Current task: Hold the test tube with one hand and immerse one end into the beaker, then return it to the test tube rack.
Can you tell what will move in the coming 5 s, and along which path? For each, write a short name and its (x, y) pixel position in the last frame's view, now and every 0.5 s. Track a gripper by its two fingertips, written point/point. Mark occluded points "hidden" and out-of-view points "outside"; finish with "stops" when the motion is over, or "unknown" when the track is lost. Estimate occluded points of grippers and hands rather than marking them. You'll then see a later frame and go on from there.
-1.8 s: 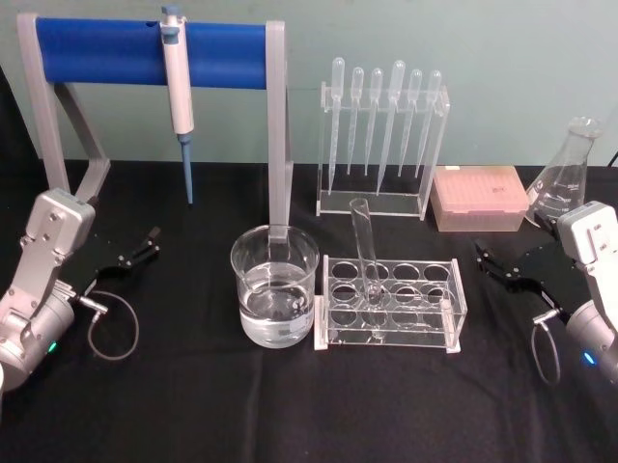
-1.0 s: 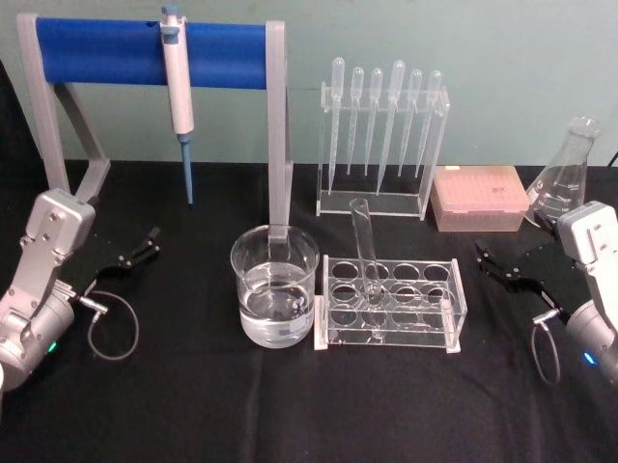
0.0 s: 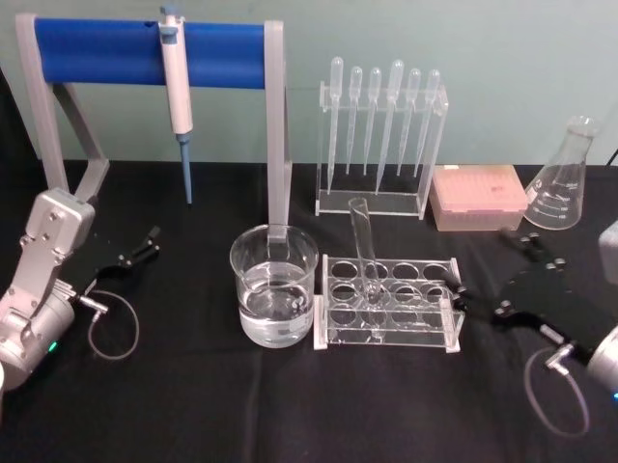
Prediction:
glass test tube: (369, 270) (369, 270) (370, 268) (372, 265) (374, 262) (386, 224) (391, 209) stops
robot's right gripper: (447, 283)/(498, 240) (365, 272)/(407, 227) (340, 260)/(379, 219) (340, 246)/(364, 223) (348, 229)/(358, 220) (368, 177)/(380, 168) stops

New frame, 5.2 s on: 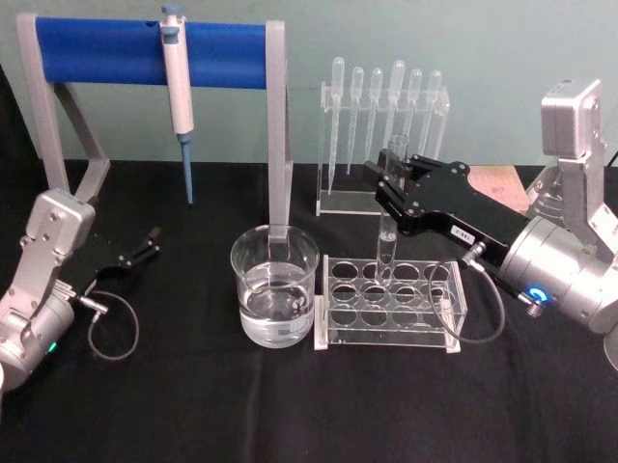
glass test tube: (390, 210) (390, 210) (390, 210) (390, 210) (390, 210) (390, 210) (390, 210) (383, 206) (348, 186) (313, 165) (297, 186)
robot's right gripper: (369, 174)/(381, 165) (369, 174)/(380, 165) (369, 174)/(381, 165) (369, 174)/(381, 165) (369, 174)/(381, 165) (369, 174)/(381, 165) (369, 174)/(381, 165) (369, 174)/(381, 165) (368, 173)/(379, 164) (295, 127)/(307, 116) (252, 144)/(263, 134)

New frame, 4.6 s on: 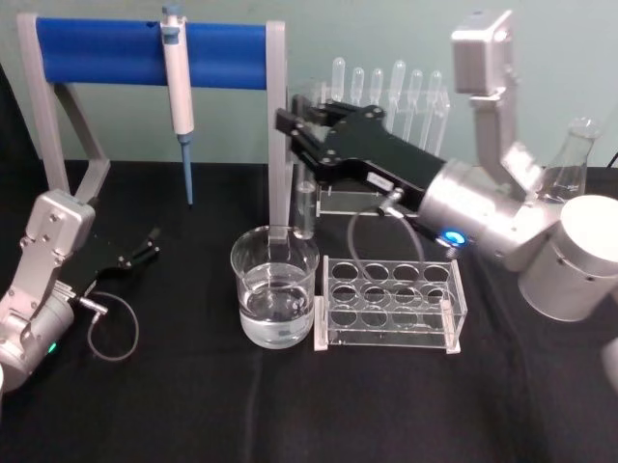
glass test tube: (306, 161) (295, 192) (284, 224) (275, 250) (276, 255) stops
robot's right gripper: (280, 122)/(291, 112) (249, 156)/(260, 146) (243, 199)/(254, 189) (250, 219)/(260, 209) stops

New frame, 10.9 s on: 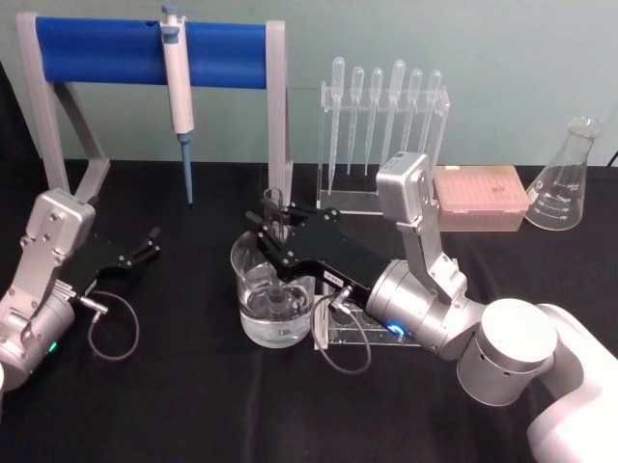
glass test tube: (276, 256) (276, 256) (276, 256) (276, 256) (276, 256) (276, 256) (272, 226) (310, 142) (390, 206) (382, 222) (374, 237)
robot's right gripper: (251, 223)/(262, 213) (251, 223)/(262, 213) (251, 223)/(262, 213) (251, 223)/(262, 213) (251, 223)/(262, 213) (251, 223)/(262, 213) (247, 194)/(258, 183) (287, 98)/(300, 87) (365, 168)/(378, 158) (362, 194)/(375, 184) (350, 202)/(362, 193)

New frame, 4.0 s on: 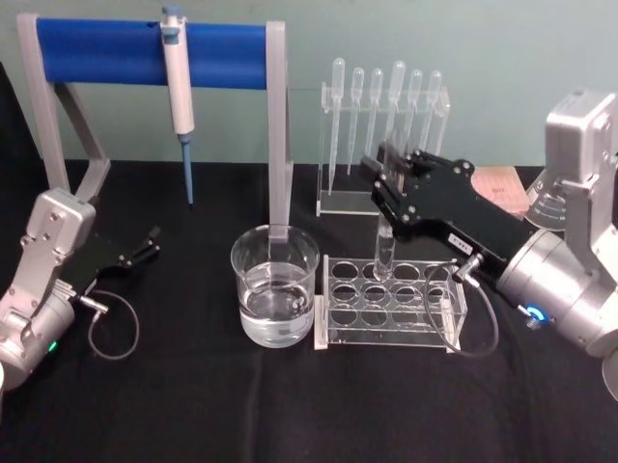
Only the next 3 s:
glass test tube: (390, 206) (382, 222) (374, 237) (371, 251) (369, 265) (368, 271) (368, 271)
robot's right gripper: (365, 168)/(378, 158) (362, 194)/(375, 184) (350, 202)/(362, 193) (343, 228)/(354, 219) (340, 241)/(367, 219) (424, 284)/(477, 249) (502, 272)/(564, 252)

